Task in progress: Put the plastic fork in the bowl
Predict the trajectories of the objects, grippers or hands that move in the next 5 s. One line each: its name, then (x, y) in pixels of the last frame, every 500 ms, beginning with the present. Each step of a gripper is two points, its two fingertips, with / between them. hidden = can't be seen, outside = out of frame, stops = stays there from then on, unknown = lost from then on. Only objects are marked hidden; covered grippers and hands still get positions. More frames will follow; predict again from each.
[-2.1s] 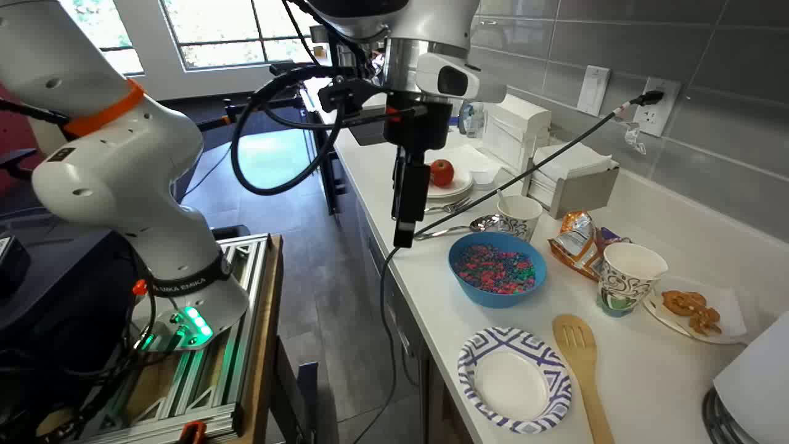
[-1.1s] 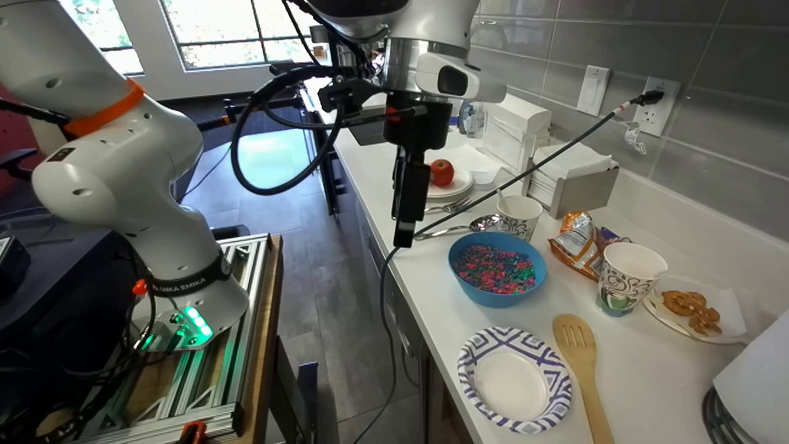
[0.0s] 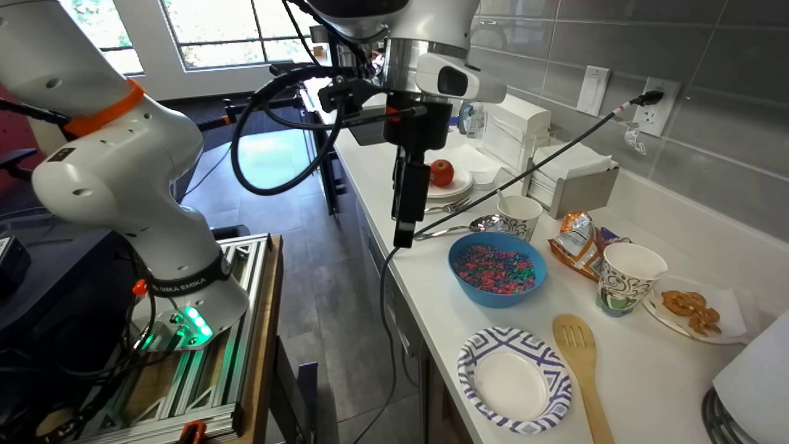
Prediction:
gripper: (403, 247)/(398, 219) (420, 241)/(423, 213) (512, 237)/(521, 206) (600, 250)/(622, 215) (640, 264)/(673, 233) (649, 266)/(682, 235) (666, 285)/(701, 253) (667, 311)/(706, 281) (659, 319)/(699, 294) (653, 328)/(691, 304) (657, 337)/(691, 317)

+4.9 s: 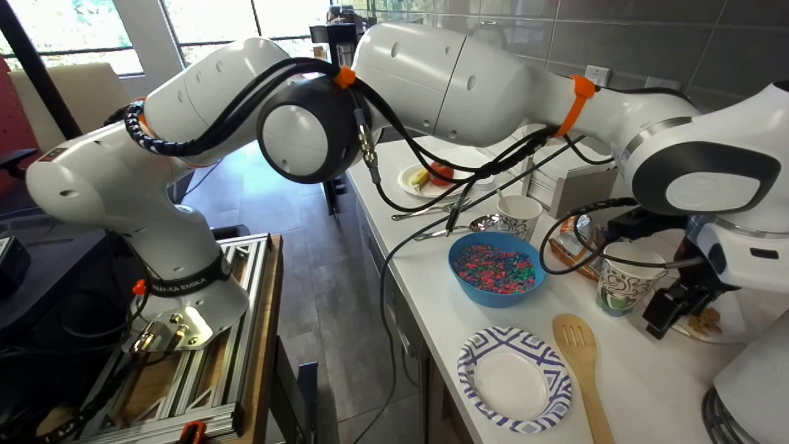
gripper: (655, 336)/(690, 315) (662, 337)/(691, 318) (658, 340)/(683, 324) (661, 340)/(685, 323) (659, 342)/(683, 326) (668, 340)/(692, 322) (668, 341)/(687, 327) (675, 337)/(688, 328) (687, 337)/(689, 335) (683, 341)/(692, 334) (681, 342)/(693, 333)

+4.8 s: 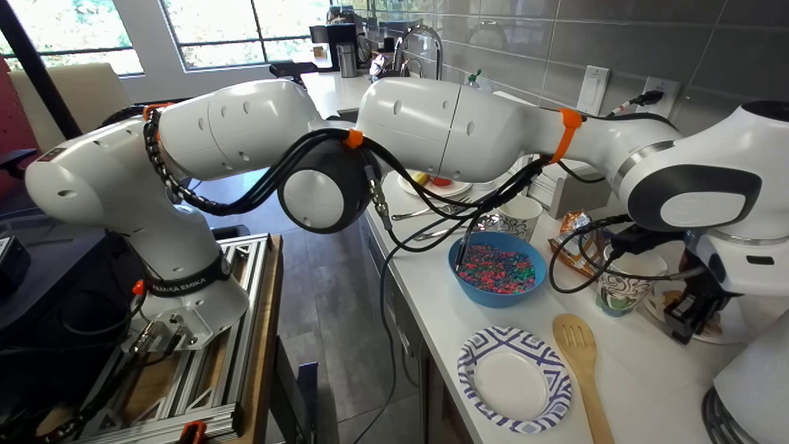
white plastic fork: (689, 331) (689, 331) (689, 331) (689, 331) (681, 324) (681, 323) (685, 311) (691, 292) (703, 254) (706, 219) (692, 215)
gripper: (681, 342)/(693, 333) (674, 335)/(695, 319) (674, 333)/(691, 320) (673, 337)/(688, 326) (681, 331)/(683, 330) (682, 330)/(682, 330) (691, 323)/(692, 322) (714, 309)/(715, 309) (739, 276)/(740, 276) (752, 234)/(752, 233) (736, 225)/(736, 225)

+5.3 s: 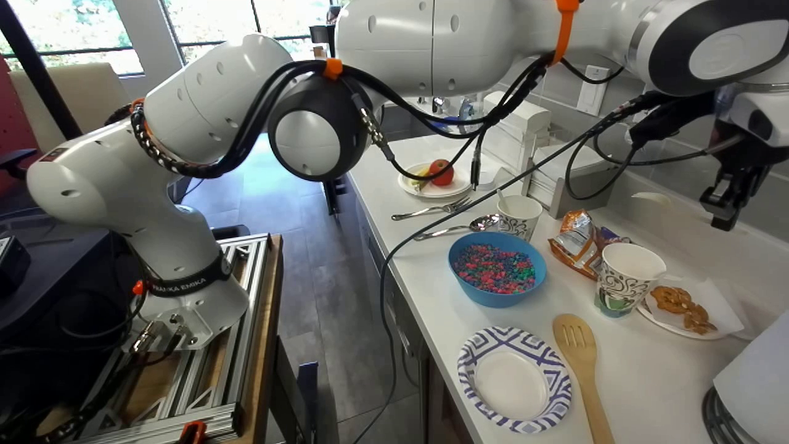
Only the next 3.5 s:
white plastic fork: (684, 213) (676, 216) (636, 225) (605, 230) (581, 230) (568, 232) (556, 238) (540, 264)
gripper: (724, 230)/(724, 229) (717, 233)/(718, 232) (661, 243)/(661, 243) (622, 245)/(622, 244) (584, 238)/(584, 239) (578, 242)/(579, 242) (571, 245)/(571, 245) (566, 241)/(573, 243)

